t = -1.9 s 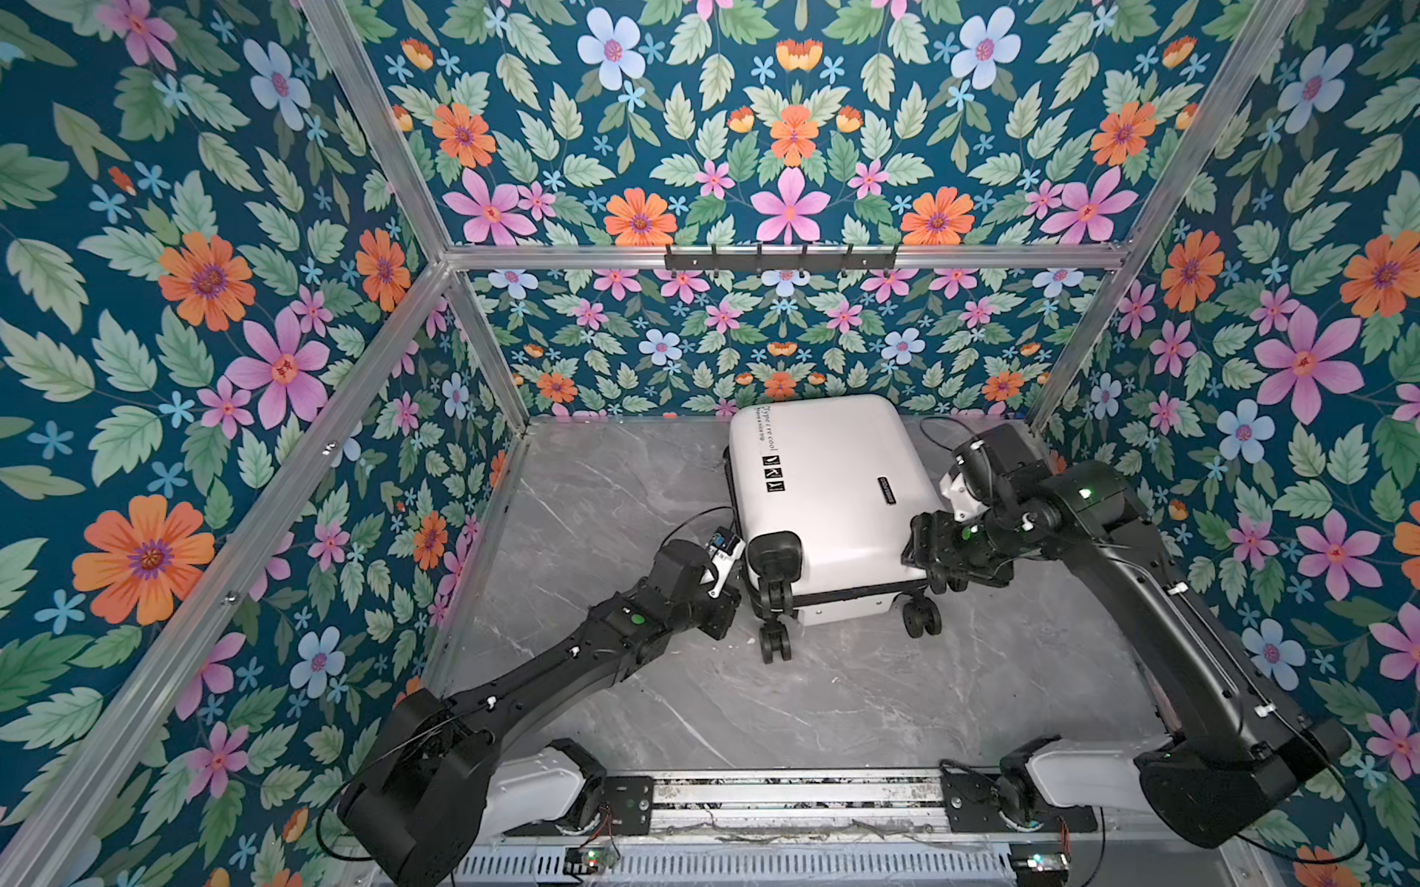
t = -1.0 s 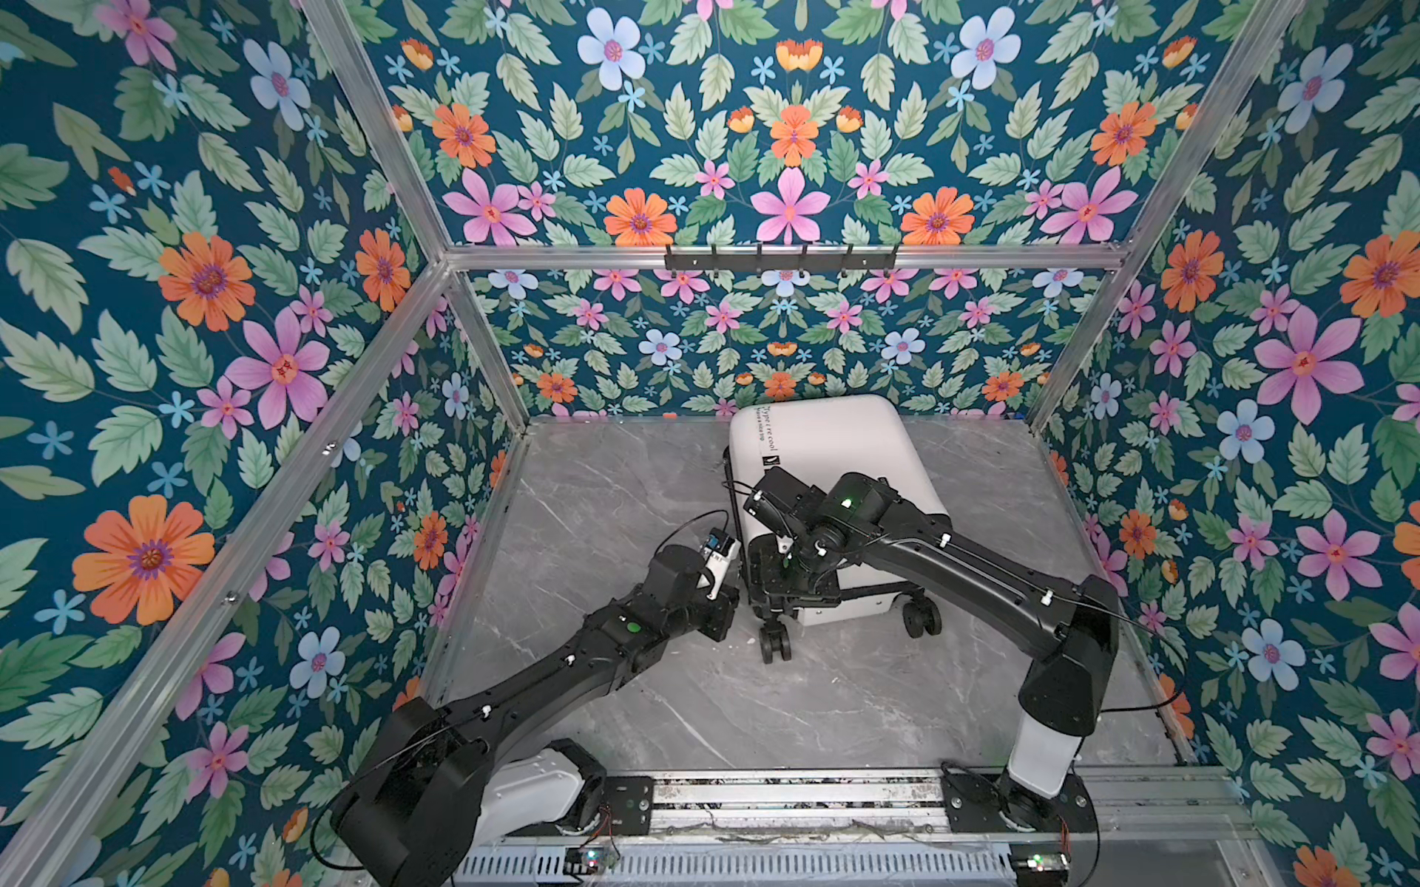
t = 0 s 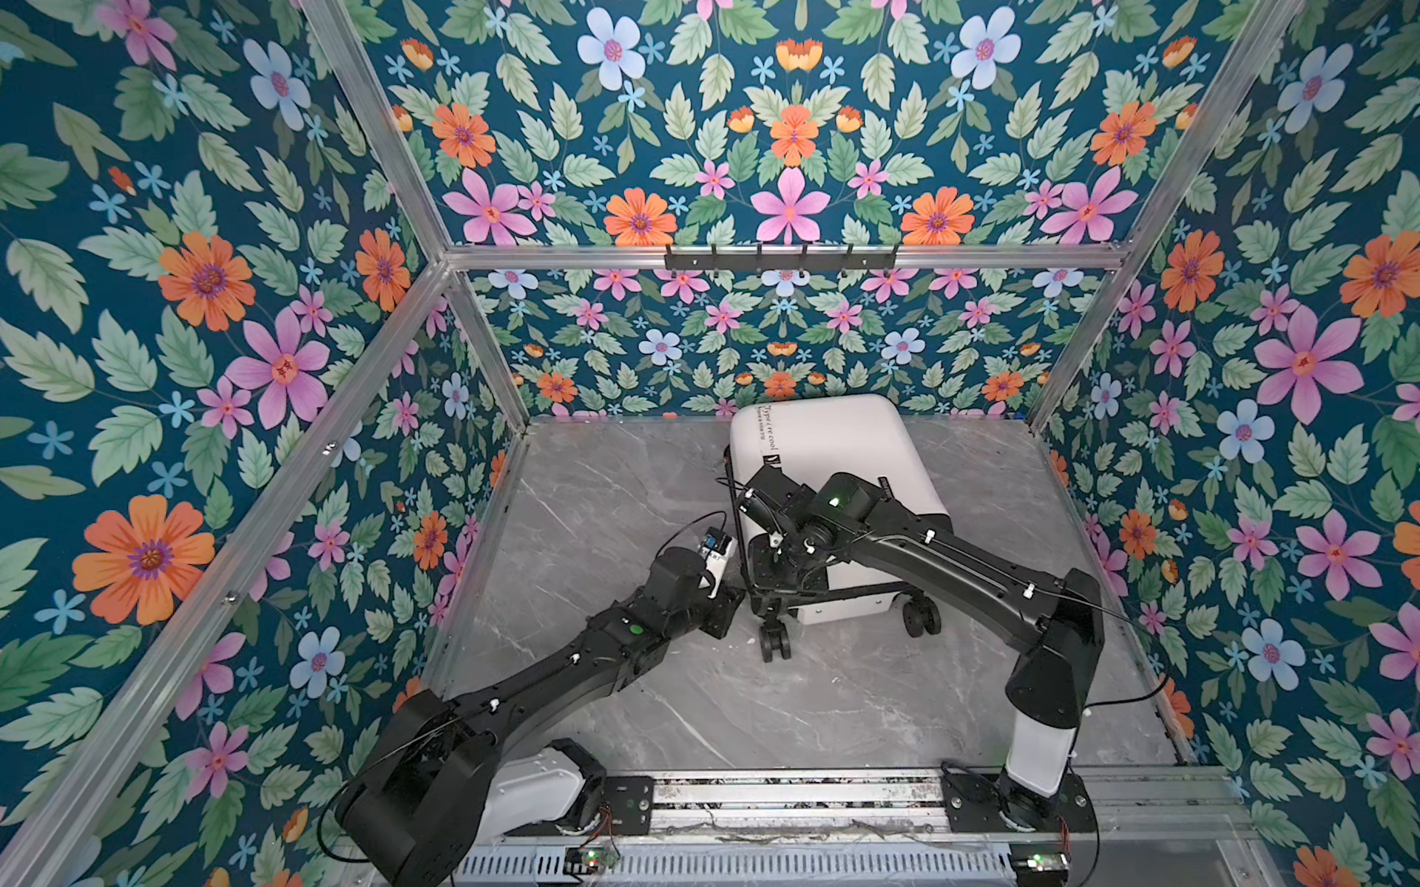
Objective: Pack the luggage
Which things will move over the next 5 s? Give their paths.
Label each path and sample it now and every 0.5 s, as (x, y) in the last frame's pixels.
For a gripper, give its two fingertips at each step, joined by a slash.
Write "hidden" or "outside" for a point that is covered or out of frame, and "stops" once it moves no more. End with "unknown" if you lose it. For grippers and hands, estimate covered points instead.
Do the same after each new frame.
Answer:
white hard-shell wheeled suitcase: (832, 510) (839, 509) (845, 508) (845, 508) (848, 508) (849, 508) (850, 507) (852, 505) (856, 502) (866, 504) (870, 506)
robot's left gripper: (726, 585)/(745, 594) (725, 584)/(743, 593) (745, 582)/(761, 591) (747, 571)/(760, 579) (754, 570)/(759, 573) (755, 570)/(762, 575) (760, 572)/(760, 572) (761, 586)/(761, 586) (768, 593)/(768, 593) (777, 594)/(784, 598) (756, 596)/(777, 607)
robot's right gripper: (757, 591)/(780, 593) (774, 592)/(797, 593) (776, 591)/(799, 592) (777, 591)/(800, 593) (779, 592)/(802, 593) (781, 593)/(804, 594) (781, 593)/(804, 594) (778, 578)/(801, 581) (770, 567)/(793, 571) (776, 568)/(798, 574) (783, 571)/(820, 584)

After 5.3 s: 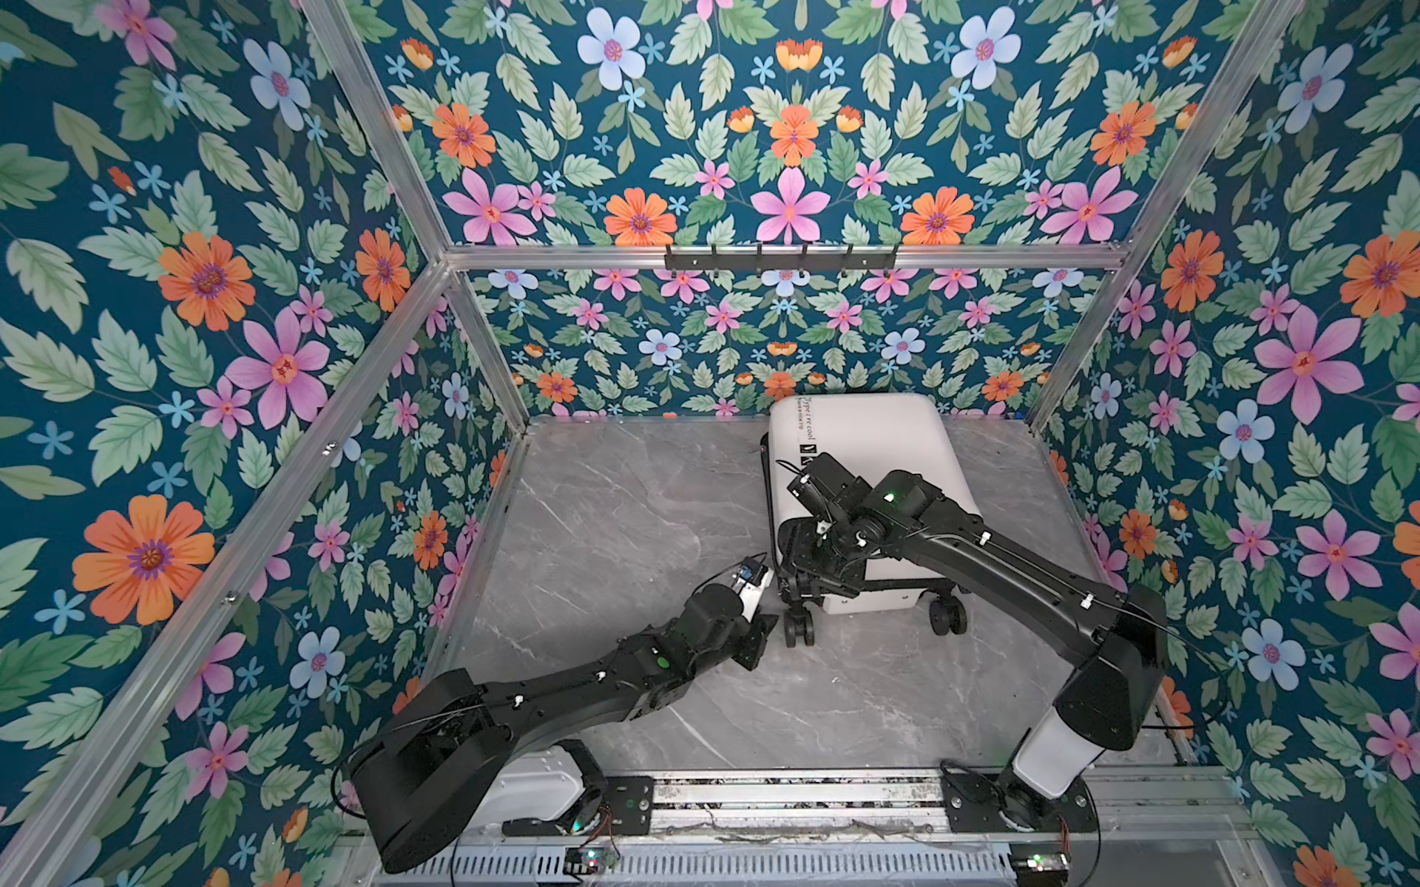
white hard-shell wheeled suitcase: (870, 506) (871, 506) (872, 506) (873, 506) (880, 508) (888, 510) (892, 506) stops
robot's left gripper: (760, 609)/(776, 619) (773, 591)/(787, 600) (778, 589)/(792, 599) (786, 591)/(792, 595) (792, 593)/(792, 593) (787, 589)/(787, 590) (793, 579)/(793, 580) (800, 583)/(801, 583) (765, 563)/(798, 578) (775, 537)/(827, 561) (788, 552)/(824, 569)
robot's right gripper: (782, 572)/(821, 587) (790, 570)/(818, 582) (791, 570)/(818, 582) (793, 572)/(818, 583) (790, 571)/(823, 585) (794, 559)/(813, 568) (788, 542)/(806, 554) (788, 540)/(806, 552) (801, 538)/(837, 569) (909, 567)/(959, 601) (955, 629)/(1007, 668)

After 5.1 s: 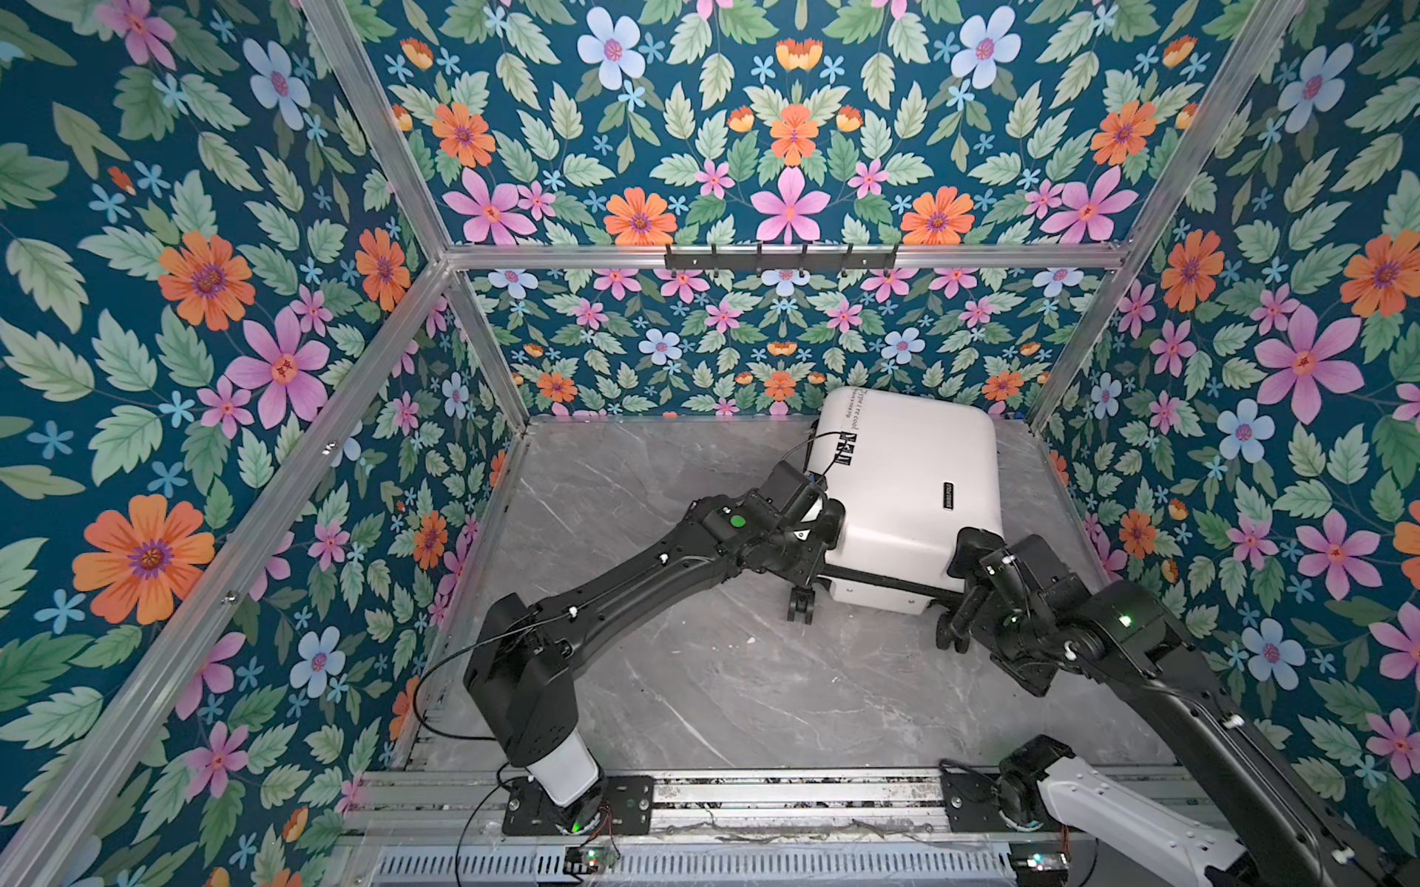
white hard-shell wheeled suitcase: (901, 503) (903, 497) (852, 486) (840, 479) (860, 476) (876, 483) (863, 497) stops
robot's left gripper: (796, 554)/(821, 565) (797, 542)/(818, 550) (767, 548)/(789, 553) (763, 556)/(786, 556) (802, 521)/(826, 521) (782, 542)/(805, 545) (750, 535)/(809, 546) (709, 505)/(759, 507) (740, 536)/(781, 543) (751, 556)/(792, 568) (762, 556)/(795, 566)
robot's right gripper: (952, 625)/(1002, 663) (947, 585)/(972, 603) (917, 555)/(939, 567) (892, 501)/(932, 526) (879, 562)/(908, 570) (880, 573)/(927, 583) (909, 578)/(967, 589) (933, 565)/(990, 578) (905, 580)/(943, 589) (910, 593)/(946, 605) (913, 596)/(949, 609)

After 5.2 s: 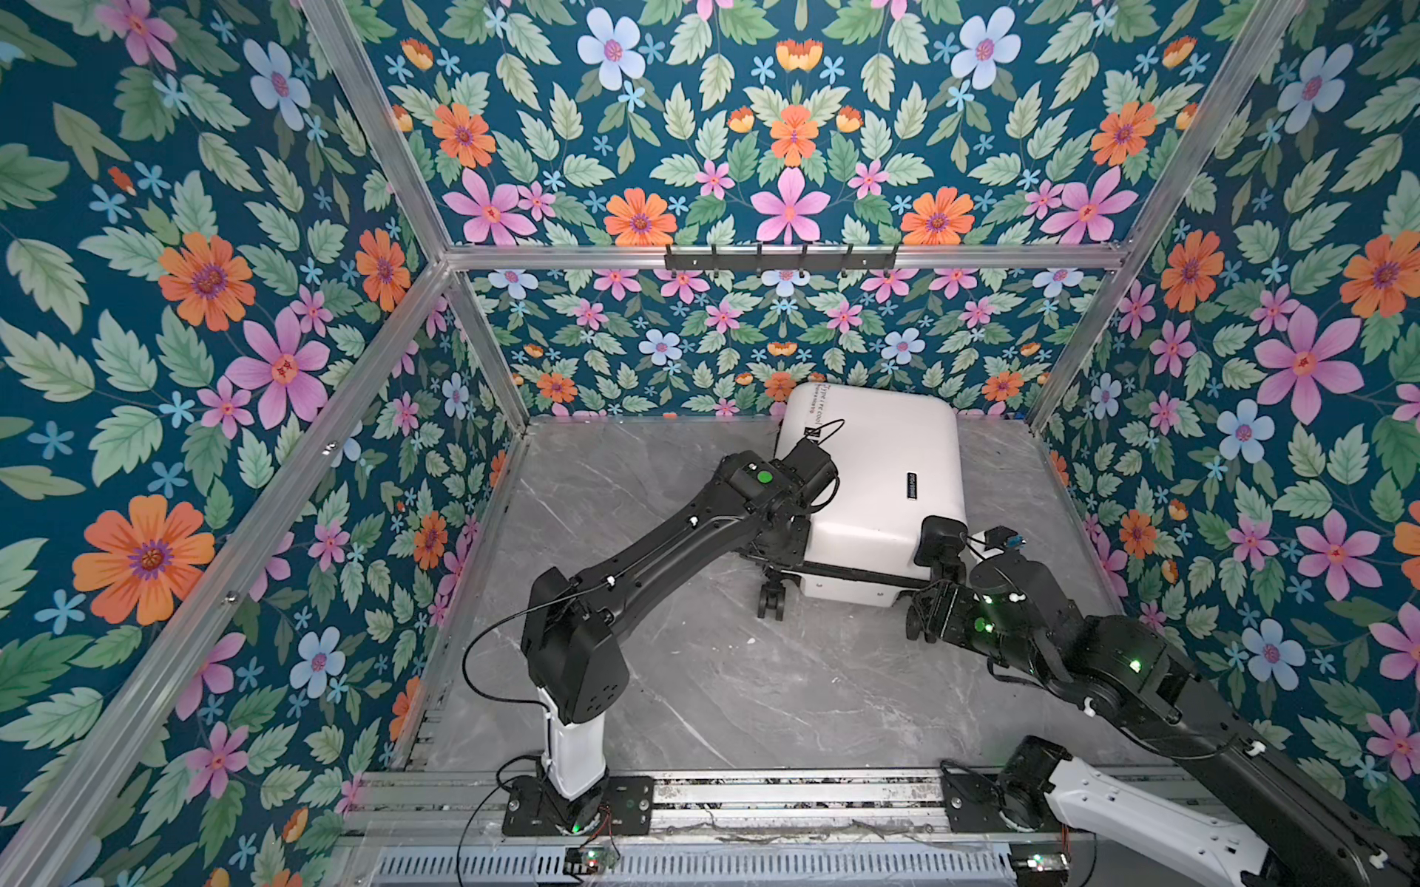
white hard-shell wheeled suitcase: (865, 497) (883, 483) (870, 490) (814, 475) (821, 470) (823, 467) (823, 466) (820, 463) (819, 463) (823, 463) (832, 461)
robot's left gripper: (768, 554)/(785, 559) (798, 517)/(823, 518) (783, 518)/(808, 514) (777, 525)/(801, 516) (798, 508)/(820, 496) (801, 507)/(821, 492) (803, 501)/(823, 485) (792, 492)/(812, 476) (790, 495)/(809, 479) (800, 485)/(816, 465) (821, 474)/(833, 451)
robot's right gripper: (912, 599)/(944, 610) (832, 612)/(861, 609) (853, 562)/(879, 571) (827, 536)/(856, 543) (815, 558)/(843, 559) (782, 569)/(811, 566) (775, 541)/(801, 537) (756, 530)/(778, 527) (751, 535)/(772, 532) (790, 550)/(811, 546) (779, 538)/(799, 534)

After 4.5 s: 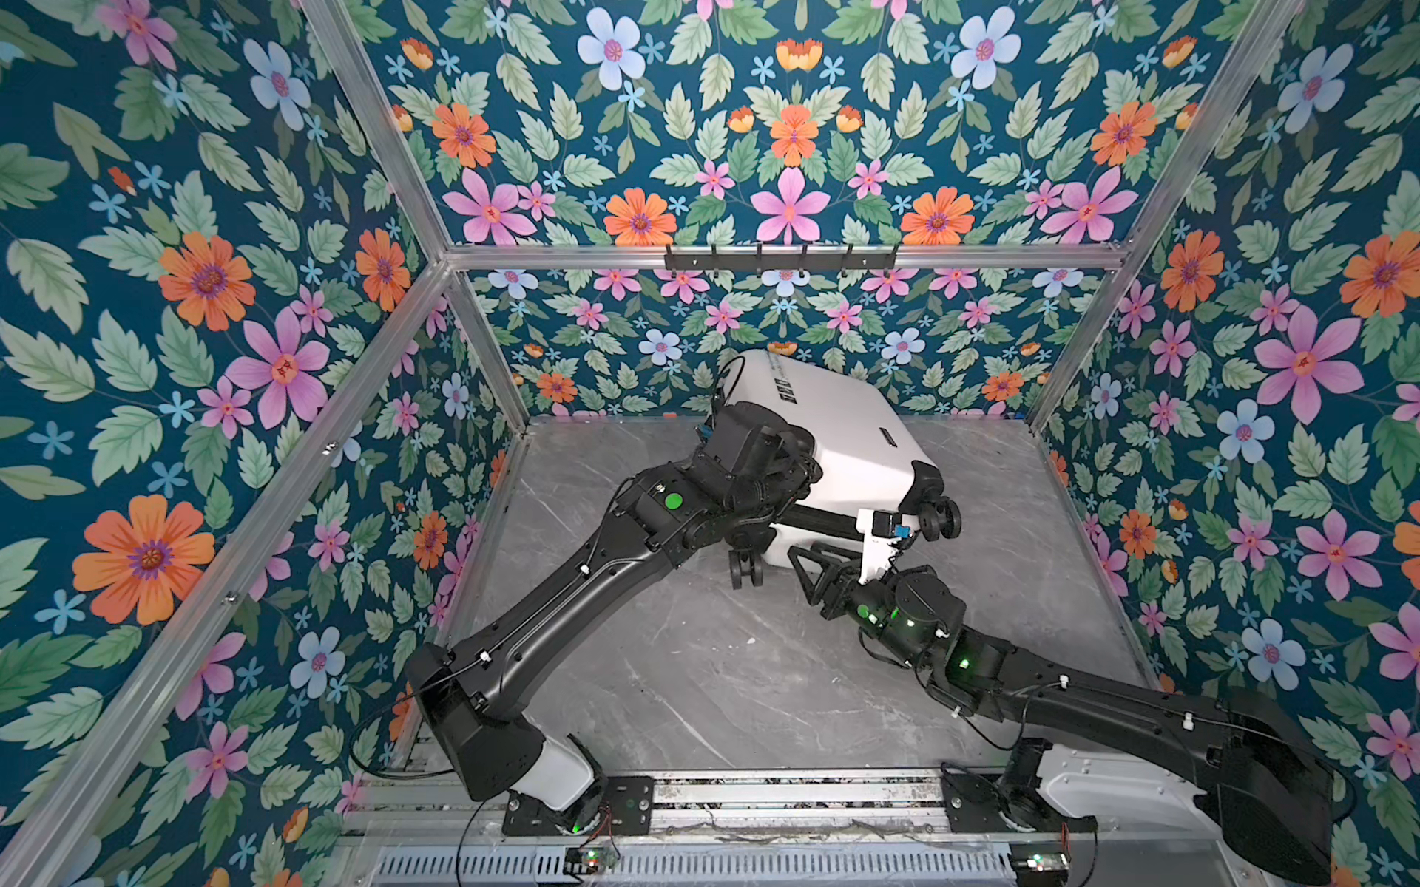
white hard-shell wheeled suitcase: (823, 463) (832, 461) (834, 459) (834, 455) (832, 457) (836, 457) stops
robot's left gripper: (800, 485)/(816, 465) (821, 474)/(833, 451) (825, 470)/(836, 448) (826, 467)/(837, 445) (819, 465)/(830, 443) (819, 470)/(831, 448) (819, 470)/(831, 448) (818, 468)/(829, 445) (820, 470)/(832, 448) (809, 475)/(821, 453) (804, 472)/(816, 450)
robot's right gripper: (790, 550)/(811, 546) (779, 538)/(799, 534) (773, 518)/(792, 514) (760, 504)/(776, 501) (754, 495)/(766, 493) (758, 503)/(768, 502) (764, 499)/(772, 500) (770, 495)/(772, 495) (777, 500)/(778, 500) (799, 512)/(800, 512) (789, 527)/(803, 529)

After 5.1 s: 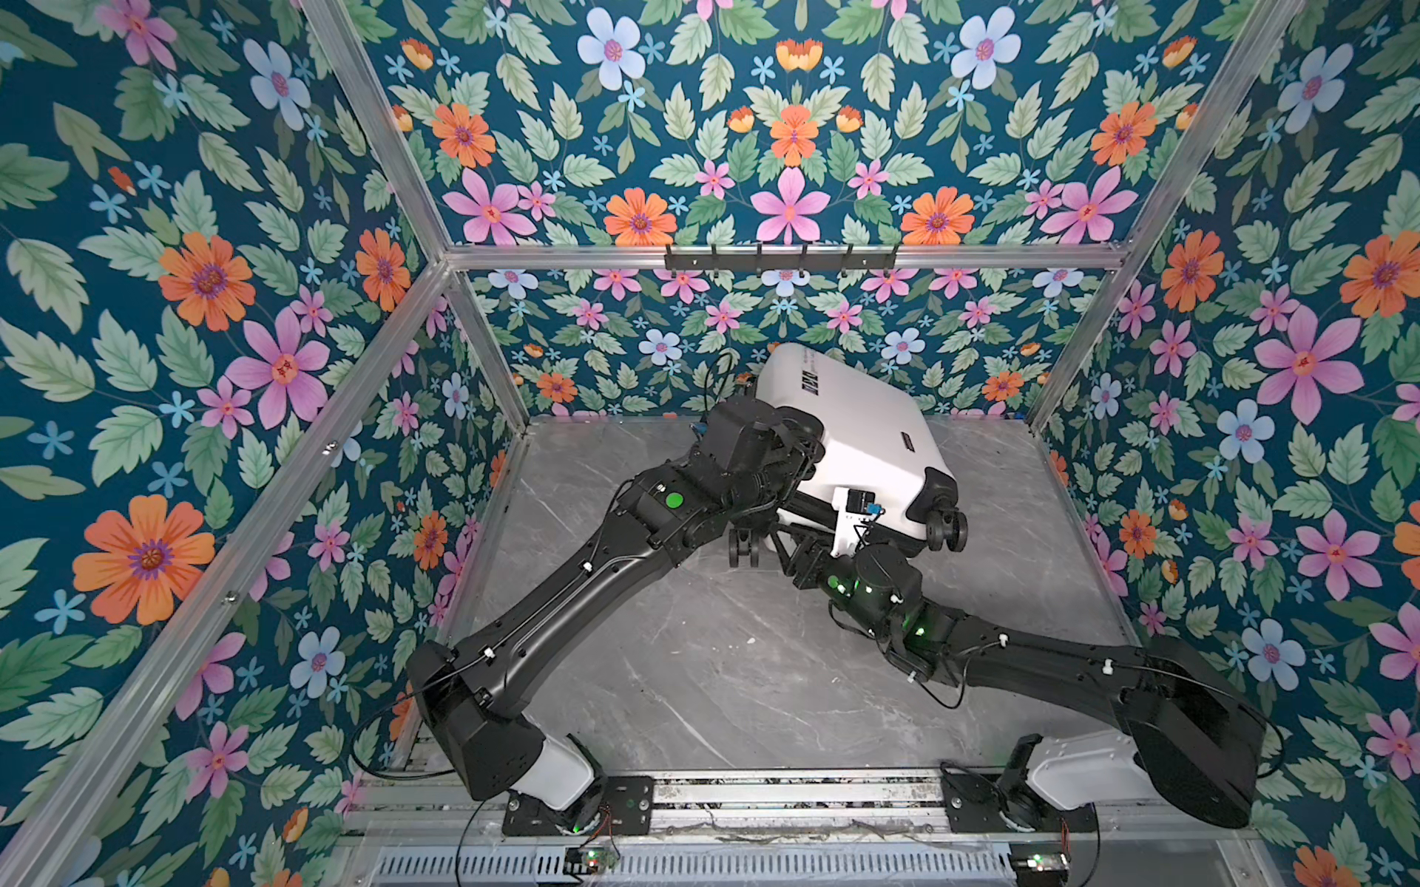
white hard-shell wheeled suitcase: (843, 461) (845, 461) (850, 463) (841, 459) (839, 457) (837, 457) (837, 469) (834, 477) (829, 482) stops
robot's left gripper: (806, 468)/(818, 446) (810, 464)/(822, 441) (810, 471)/(822, 449) (811, 465)/(822, 443) (815, 470)/(826, 447) (814, 464)/(824, 441) (791, 488)/(802, 466) (774, 523)/(789, 507) (757, 547)/(777, 540) (721, 549)/(756, 545) (653, 560)/(708, 549)
robot's right gripper: (773, 525)/(792, 526) (748, 510)/(767, 513) (758, 512)/(778, 516) (752, 499)/(764, 502) (759, 499)/(767, 499) (750, 478)/(758, 478) (779, 525)/(794, 527) (844, 560)/(873, 561) (928, 569)/(966, 581) (914, 559)/(958, 574) (913, 532)/(956, 550)

